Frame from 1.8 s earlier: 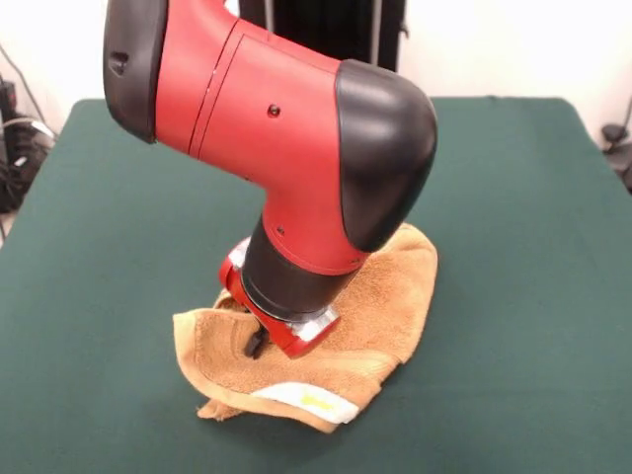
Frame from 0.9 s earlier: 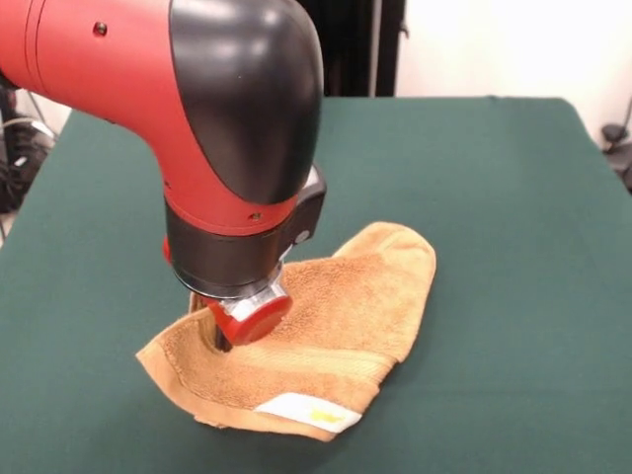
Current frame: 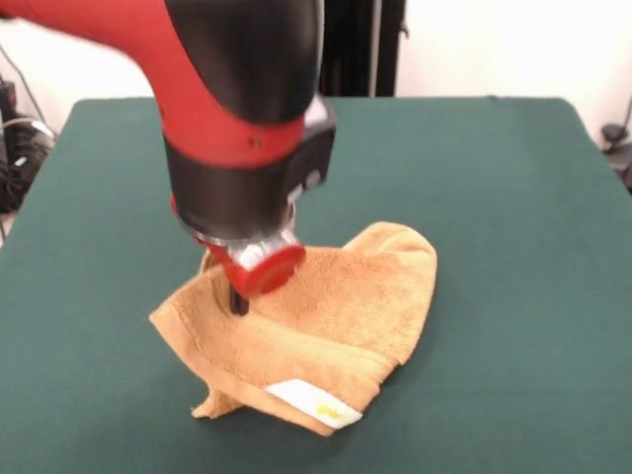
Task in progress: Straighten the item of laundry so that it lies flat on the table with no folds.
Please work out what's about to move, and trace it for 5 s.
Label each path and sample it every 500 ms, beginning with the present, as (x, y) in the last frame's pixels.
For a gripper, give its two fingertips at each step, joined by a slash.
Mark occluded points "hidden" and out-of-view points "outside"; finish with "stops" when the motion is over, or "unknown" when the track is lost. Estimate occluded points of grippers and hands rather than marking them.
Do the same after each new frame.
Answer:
orange towel: (304, 325) (238, 240) (197, 191) (210, 122) (225, 109) (239, 114) (252, 129) (252, 140) (287, 149) (247, 161) (143, 198)
gripper: (228, 301)/(228, 301) (203, 173)/(203, 173) (179, 23)/(179, 23) outside outside outside outside (244, 14)/(244, 14) (304, 23)/(304, 23) (226, 47)/(226, 47) (110, 66)/(110, 66)

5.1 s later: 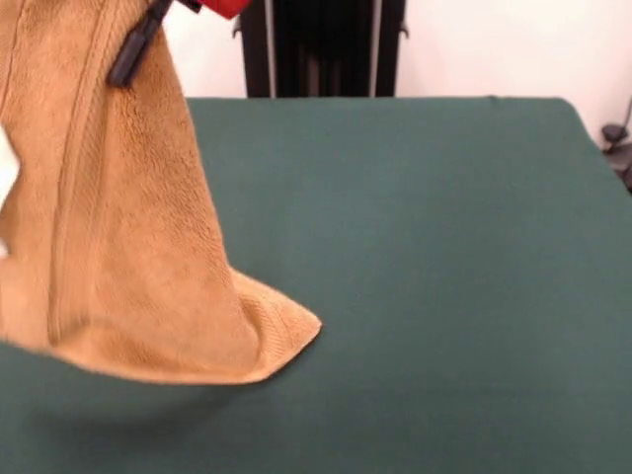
orange towel: (120, 207) (158, 263) (200, 283) (232, 277) (282, 243) (352, 223) (312, 199) (287, 199) (276, 205) (263, 214) (229, 217)
gripper: (109, 66)/(109, 66) (156, 133)/(156, 133) (225, 167)/(225, 167) (268, 168)/(268, 168) (325, 109)/(325, 109) (399, 69)/(399, 69) (324, 72)/(324, 72) (250, 72)/(250, 72) (241, 91)/(241, 91) (224, 112)/(224, 112) (164, 123)/(164, 123)

